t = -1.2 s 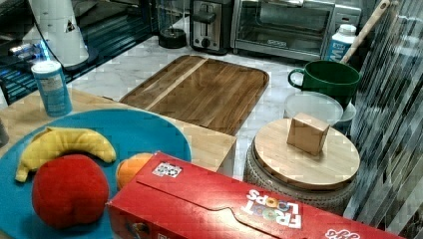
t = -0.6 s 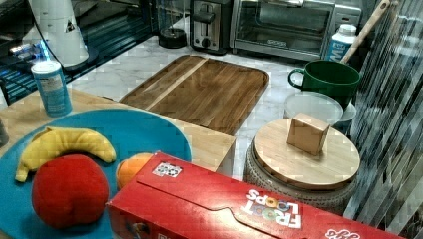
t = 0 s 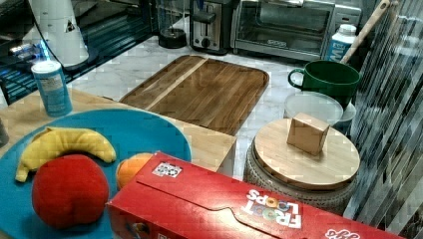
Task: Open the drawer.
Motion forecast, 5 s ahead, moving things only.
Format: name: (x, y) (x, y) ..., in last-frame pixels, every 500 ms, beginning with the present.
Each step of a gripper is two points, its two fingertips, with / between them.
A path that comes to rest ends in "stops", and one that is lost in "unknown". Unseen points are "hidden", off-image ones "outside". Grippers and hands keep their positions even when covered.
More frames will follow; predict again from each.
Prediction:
wooden drawer with black handle: (145, 127) (145, 127) (145, 127) (145, 127) (145, 127) (145, 127) (145, 127) (145, 127) (145, 127) (147, 125) (152, 118)
robot gripper: (184, 16)/(201, 10) (179, 38)/(196, 29) (174, 59)/(191, 48) (154, 75)/(177, 63) (153, 83)/(177, 70) (163, 96)/(184, 82) (166, 107)/(186, 93) (158, 116)/(179, 103) (150, 125)/(172, 112) (156, 126)/(176, 113) (166, 119)/(185, 107)

